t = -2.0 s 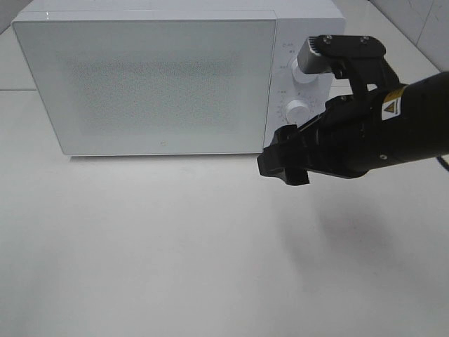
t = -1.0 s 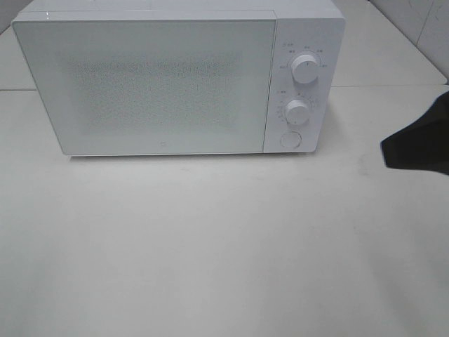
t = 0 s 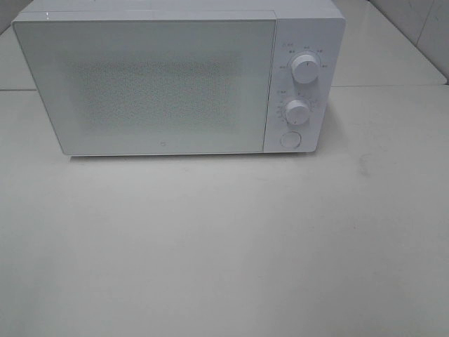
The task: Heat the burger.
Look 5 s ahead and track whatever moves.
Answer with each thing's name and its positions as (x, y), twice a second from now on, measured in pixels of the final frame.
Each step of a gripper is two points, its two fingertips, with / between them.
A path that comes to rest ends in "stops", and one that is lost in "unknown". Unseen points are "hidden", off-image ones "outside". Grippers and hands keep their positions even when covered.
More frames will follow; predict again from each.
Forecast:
black gripper: outside outside outside outside outside (403, 75)/(406, 72) (382, 97)/(386, 94) (346, 131)/(351, 127) (313, 152)/(319, 149) (318, 149)/(323, 150) (330, 146)/(333, 151)

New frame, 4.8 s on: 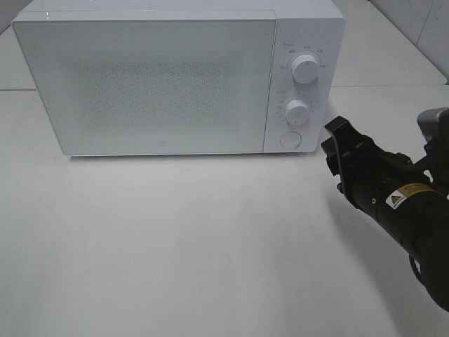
white microwave door: (153, 88) (153, 88) (153, 88) (153, 88) (153, 88) (153, 88) (153, 88) (152, 90) (151, 93) (133, 119) (112, 141)
black gripper: (327, 144)/(330, 147) (335, 150)/(336, 155) (319, 145)/(320, 150) (303, 140)/(304, 145) (293, 138)/(293, 142) (291, 138)/(292, 142) (290, 138)/(291, 142) (289, 137)/(289, 142) stops

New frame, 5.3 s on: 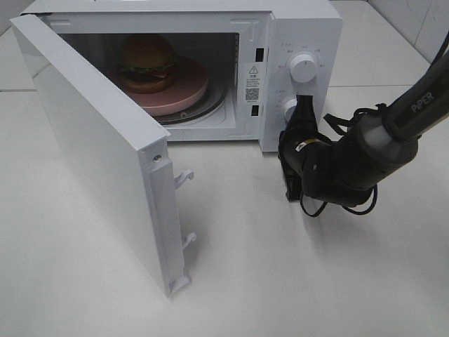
black gripper: (286, 136)/(286, 140) (288, 134)/(288, 139) (285, 137)/(289, 139) (279, 143)/(288, 141) (273, 148)/(288, 143) (282, 150)/(295, 136) (294, 152)/(303, 128) (306, 153)/(312, 120) (281, 146)/(286, 112) (247, 137)/(252, 105) (221, 134)/(224, 100)

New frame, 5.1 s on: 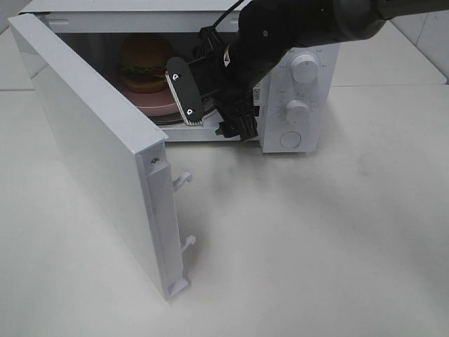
black gripper: (216, 133)/(219, 100) (204, 132)/(204, 98) (190, 126)/(188, 94) (172, 123)/(171, 92) (160, 126)/(158, 94) (159, 131)/(157, 99) (161, 136)/(160, 104) (163, 134)/(163, 102) (166, 136)/(166, 103) (171, 137)/(172, 103) (174, 135)/(175, 106)

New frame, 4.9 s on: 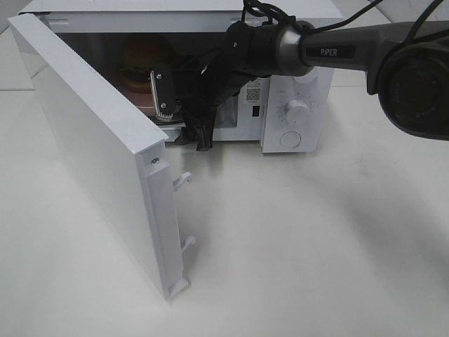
pink plate: (158, 85) (164, 89) (167, 90) (173, 100) (173, 98) (173, 96) (174, 105) (178, 114) (189, 125) (207, 136) (227, 144)
burger: (147, 63) (164, 65) (168, 65) (168, 72) (167, 70) (167, 68) (164, 75) (165, 84) (177, 92) (196, 101) (215, 107)
black gripper: (175, 138)/(175, 105) (170, 122)/(173, 110) (172, 121)/(174, 113) (189, 125)/(190, 118) (191, 126)/(192, 118) (193, 126)/(195, 118) (194, 136)/(195, 127) (198, 147)/(199, 138) (212, 160)/(213, 150) (232, 176)/(230, 165) (253, 188)/(248, 176)

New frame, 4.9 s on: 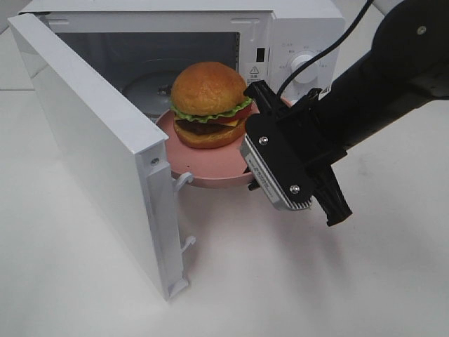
pink plate: (224, 142) (252, 157) (295, 169) (356, 173) (428, 159) hidden hidden hidden hidden (448, 256) (448, 247)
burger: (210, 105) (243, 116) (283, 126) (346, 125) (425, 115) hidden hidden hidden hidden hidden hidden
black gripper: (248, 185)/(244, 173) (282, 209)/(276, 195) (322, 233)/(315, 218) (371, 244)/(365, 227) (419, 229)/(419, 211) outside outside outside (431, 241)/(435, 228) (429, 252)/(432, 240) (419, 257)/(411, 228)

